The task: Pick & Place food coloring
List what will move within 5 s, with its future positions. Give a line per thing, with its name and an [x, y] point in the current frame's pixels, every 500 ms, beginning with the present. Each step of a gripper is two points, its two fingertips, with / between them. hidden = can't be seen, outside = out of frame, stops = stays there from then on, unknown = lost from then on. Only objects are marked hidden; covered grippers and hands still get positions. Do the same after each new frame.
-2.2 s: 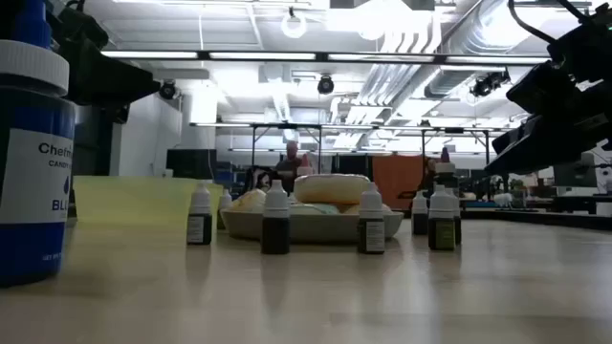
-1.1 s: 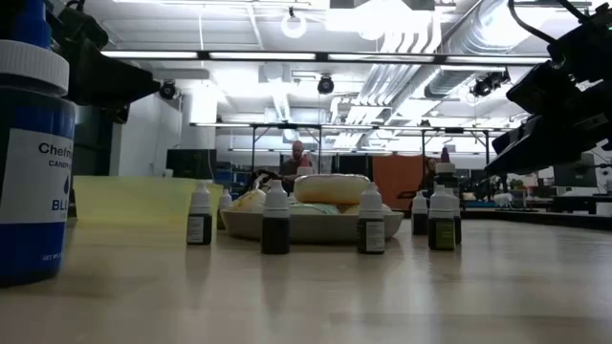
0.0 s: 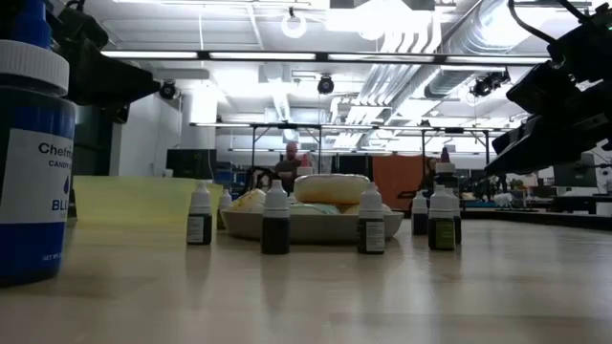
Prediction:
robot's left gripper: [159, 94]/[152, 86] [159, 94]/[152, 85] [164, 70]/[159, 59] [184, 23]/[181, 13] outside outside [183, 43]/[171, 34] [186, 96]/[172, 87] [196, 175]/[172, 164] [207, 201]/[189, 199] [210, 205]/[194, 205]

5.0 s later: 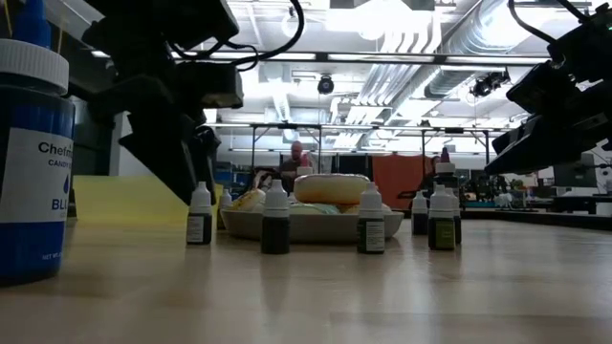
small white-capped food coloring bottle: hidden hidden hidden [185, 193] [182, 151] [153, 114] [157, 116] [175, 145] [176, 170] hidden hidden
robot's left gripper: [210, 205]/[194, 205] [208, 214]/[197, 215] [205, 215]/[197, 215] [200, 214]/[195, 213] [192, 144]/[187, 142] [155, 114]/[156, 112] [158, 122]/[161, 121] [174, 148]/[179, 149] [175, 167]/[180, 167] [156, 186]/[162, 187] [155, 194]/[161, 195]

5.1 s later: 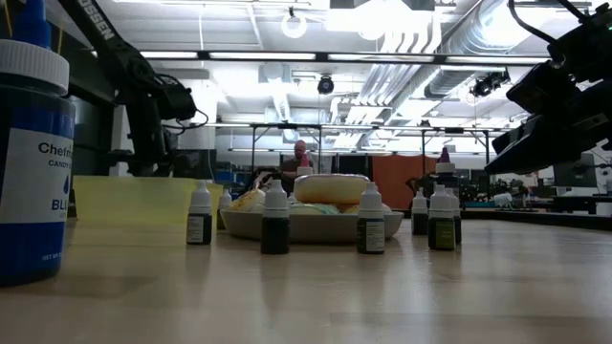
robot's left gripper: [155, 196]/[161, 196] [157, 195]/[164, 196] [162, 200]/[170, 200] [163, 199]/[173, 199] [174, 181]/[183, 181] [229, 107]/[235, 104] [281, 66]/[279, 63] [319, 83]/[314, 77] [375, 106]/[363, 99] [411, 151]/[409, 146] [412, 180]/[424, 179]

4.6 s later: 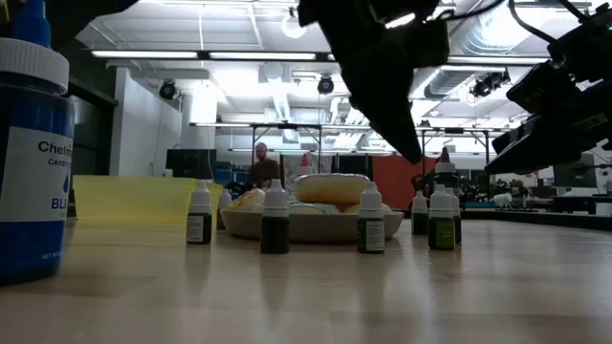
small white-capped food coloring bottle: [420, 213] [420, 213] [420, 213] [420, 213] [420, 213] [420, 213] [420, 213] [400, 190] [348, 133] [296, 75] [194, 130]
robot's left gripper: [415, 163]/[416, 160] [413, 180]/[425, 178] [414, 198]/[424, 198] [416, 199]/[423, 198] [415, 208]/[419, 208] [420, 211]/[426, 211] [420, 211]/[424, 211] [424, 187]/[425, 186] [374, 101]/[375, 100] [292, 77]/[293, 75] [192, 132]/[194, 130]

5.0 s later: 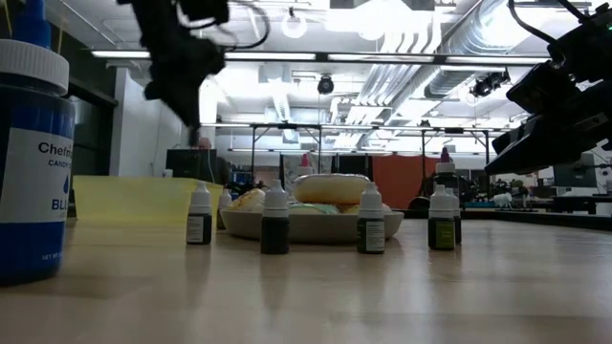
small white-capped food coloring bottle: [194, 130] [182, 159] hidden hidden hidden hidden hidden hidden hidden hidden hidden
robot's left gripper: [192, 132]/[194, 130] [178, 164]/[181, 163] [181, 188]/[184, 188] [183, 195]/[186, 195] [181, 196]/[184, 196] [176, 201]/[186, 202] [180, 196]/[192, 197] [200, 161]/[211, 162] [246, 71]/[255, 69] [270, 10]/[275, 5] [239, 25]/[233, 15]

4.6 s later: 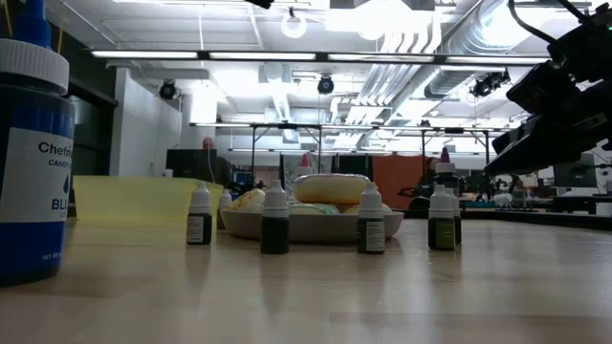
robot's left gripper: [270, 9]/[273, 3] [238, 32]/[229, 21] [214, 105]/[195, 98] [230, 140]/[207, 137] [230, 179]/[200, 182] [233, 191]/[208, 194] [238, 193]/[219, 192] [235, 198]/[215, 196] [235, 203]/[216, 201] [231, 203]/[220, 202] [232, 208]/[221, 208]

